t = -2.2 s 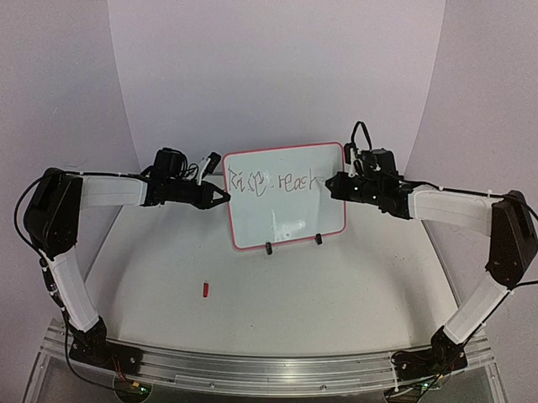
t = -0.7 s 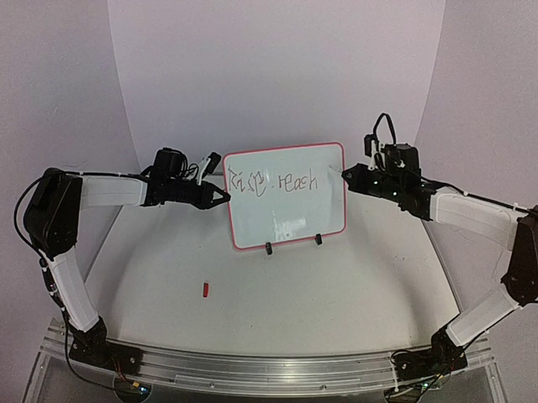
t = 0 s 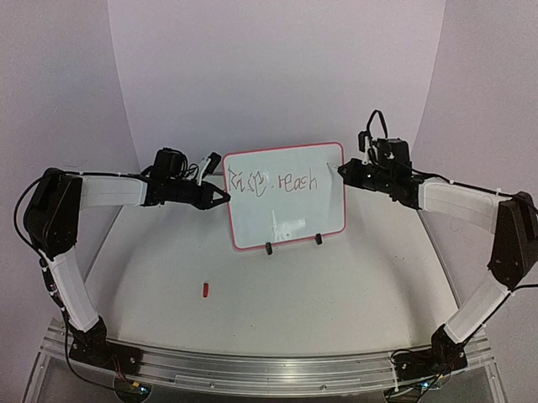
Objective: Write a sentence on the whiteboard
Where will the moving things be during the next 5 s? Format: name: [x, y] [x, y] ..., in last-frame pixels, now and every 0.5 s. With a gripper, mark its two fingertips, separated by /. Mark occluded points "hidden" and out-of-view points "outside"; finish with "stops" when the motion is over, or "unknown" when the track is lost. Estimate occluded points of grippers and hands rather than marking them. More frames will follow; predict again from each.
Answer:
white marker pen: [338, 169] [333, 170] [334, 174] [336, 178] [335, 178] [334, 179] [336, 178] [338, 179] [337, 183] stops
right gripper: [338, 171]/[339, 167] [332, 172]/[333, 168] [334, 176]/[335, 172] [337, 180]/[337, 176] [335, 180]/[336, 176] [334, 182]/[335, 178] [337, 181]/[338, 177] [338, 181]/[339, 177] [337, 186]/[338, 182] stops

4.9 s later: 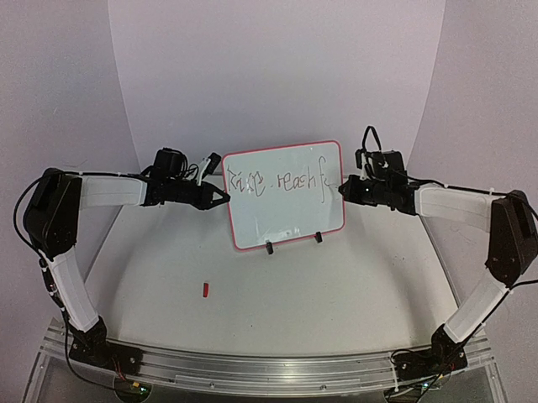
white marker pen: [339, 188] [337, 180] [337, 182] [339, 179] [342, 172] [342, 177] [342, 181] [342, 181] [342, 181] [345, 181] [348, 173]
right gripper: [338, 191]/[339, 186] [337, 183]/[338, 178] [336, 184]/[337, 180] [339, 181]/[340, 177] [343, 175]/[344, 171] [342, 179]/[343, 175] [341, 183]/[342, 179] [342, 183]/[343, 179] [342, 184]/[343, 180] [344, 184]/[345, 180] [349, 177]/[349, 173]

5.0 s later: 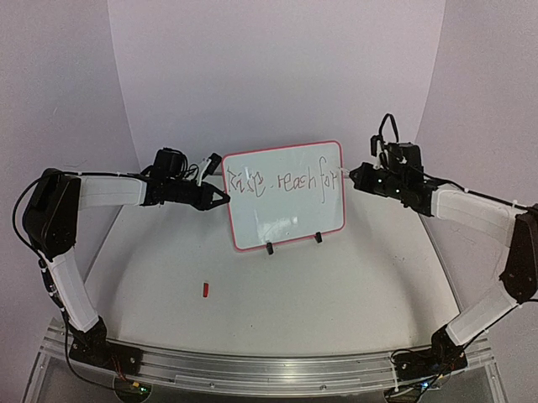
white marker pen: [348, 172] [313, 185] [293, 198] [274, 211] [255, 224] [252, 227] [257, 234] [256, 234] stops
right gripper: [349, 176]/[350, 172] [313, 188]/[314, 184] [293, 201]/[294, 197] [274, 214]/[274, 210] [255, 227]/[255, 223] [252, 230]/[253, 225] [257, 236]/[257, 232] [256, 237]/[256, 233] stops

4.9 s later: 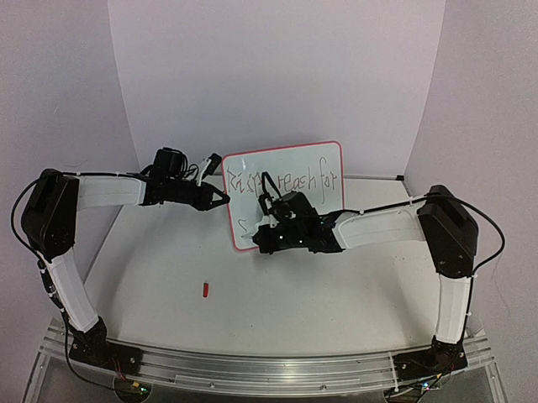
white marker pen: [252, 238] [255, 234] [256, 233] [261, 220] [258, 223] [257, 225] [262, 224] [262, 219] [262, 220] [261, 224] [262, 230]
right gripper: [252, 240]/[253, 236] [255, 237]/[256, 232] [256, 235]/[256, 231] [261, 224]/[261, 219] [258, 226]/[259, 222] [257, 228]/[258, 223] [262, 227]/[262, 223] [263, 222]/[263, 218] [262, 223]/[262, 219] [261, 227]/[261, 223] [262, 233]/[262, 229]

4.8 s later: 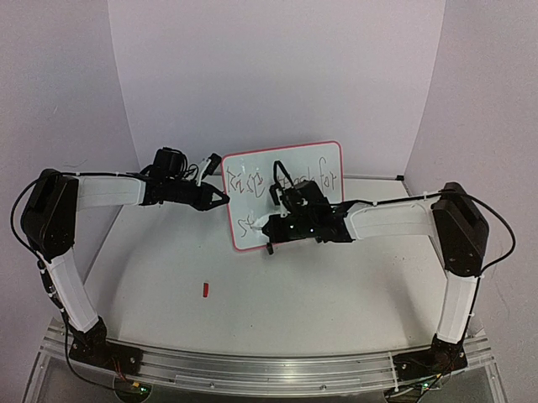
white marker pen: [261, 229] [262, 232] [264, 229] [271, 217] [273, 222] [271, 227] [271, 230] [272, 227] [273, 223] [274, 226] [278, 224]
right gripper: [261, 232]/[262, 228] [262, 234]/[262, 230] [264, 232]/[264, 228] [271, 220]/[271, 216] [273, 225]/[273, 221] [271, 230]/[271, 226] [271, 232]/[271, 228] [272, 229]/[272, 225] [272, 226]/[273, 222] [274, 228]/[274, 224] [277, 227]/[278, 223]

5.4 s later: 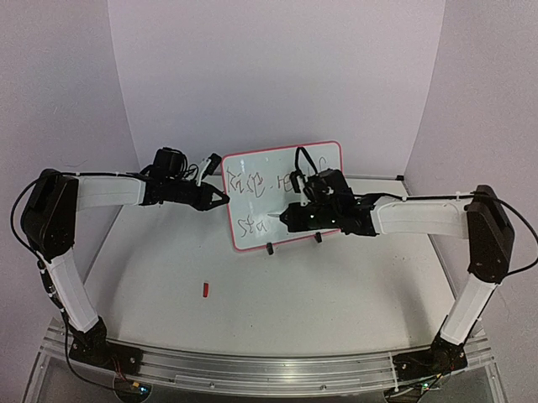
white marker pen: [280, 217] [280, 219] [279, 222] [278, 225] [278, 225] [282, 220] [286, 221] [289, 218] [288, 214] [284, 221] [288, 228]
right gripper: [279, 219]/[280, 215] [279, 222]/[280, 218] [278, 225]/[279, 221] [278, 227]/[278, 223] [278, 227]/[278, 223] [282, 223]/[282, 218] [286, 224]/[286, 220] [288, 221]/[289, 216] [287, 217]/[288, 213] [284, 224]/[284, 220] [288, 230]/[288, 226]

